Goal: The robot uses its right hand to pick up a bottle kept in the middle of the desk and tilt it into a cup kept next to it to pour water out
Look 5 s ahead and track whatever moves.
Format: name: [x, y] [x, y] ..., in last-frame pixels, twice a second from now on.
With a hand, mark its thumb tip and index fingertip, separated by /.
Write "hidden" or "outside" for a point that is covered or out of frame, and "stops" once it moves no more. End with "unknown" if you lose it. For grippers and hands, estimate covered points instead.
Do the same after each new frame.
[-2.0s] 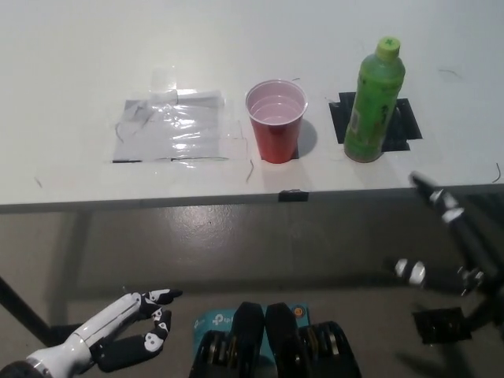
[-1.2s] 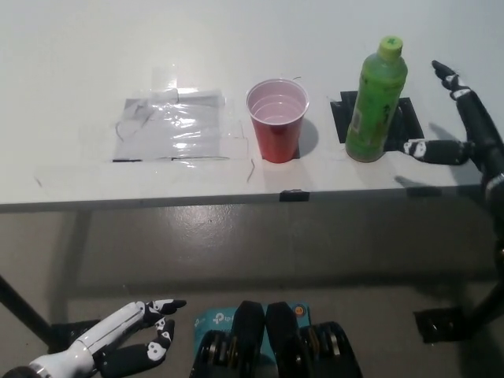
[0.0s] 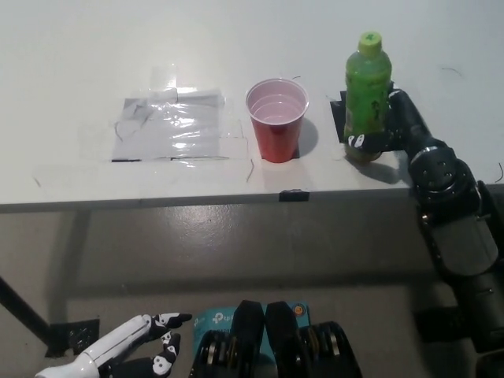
green tea bottle: [367, 100] [359, 98] [386, 80] [389, 66] [389, 67] [369, 84] [352, 88] [345, 67] [341, 65] [348, 63] [349, 57]
left robot hand: [178, 333]/[192, 317] [180, 340]/[194, 322] [184, 344]/[199, 327] [184, 349]/[198, 333] [184, 348]/[198, 330] [181, 342]/[196, 325] stops
right robot hand: [343, 141]/[376, 85] [330, 130]/[362, 91] [357, 117]/[384, 95] [382, 101]/[398, 70] [399, 98]/[405, 57] [388, 113]/[386, 70] [382, 110]/[372, 69] [385, 81]/[369, 43] [388, 65]/[364, 34] [395, 56]/[370, 28] [396, 55]/[373, 23]

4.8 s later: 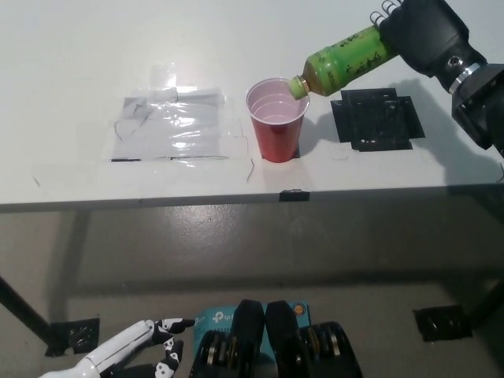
green tea bottle: [350, 60] [347, 53] [355, 89] [379, 93] [412, 92] [328, 104] [342, 109] [335, 116] [318, 147] [309, 167] [311, 168]
left robot hand: [180, 339]/[195, 321] [180, 343]/[194, 326] [180, 349]/[194, 332] stops
right robot hand: [397, 51]/[373, 23] [395, 60]/[374, 23] [375, 128]/[378, 86] [358, 139]/[388, 100] [371, 125]/[409, 109] [317, 146]/[345, 98] [333, 154]/[358, 95] [327, 156]/[346, 92] [329, 161]/[353, 94] [332, 164]/[363, 96] [360, 167]/[389, 95]

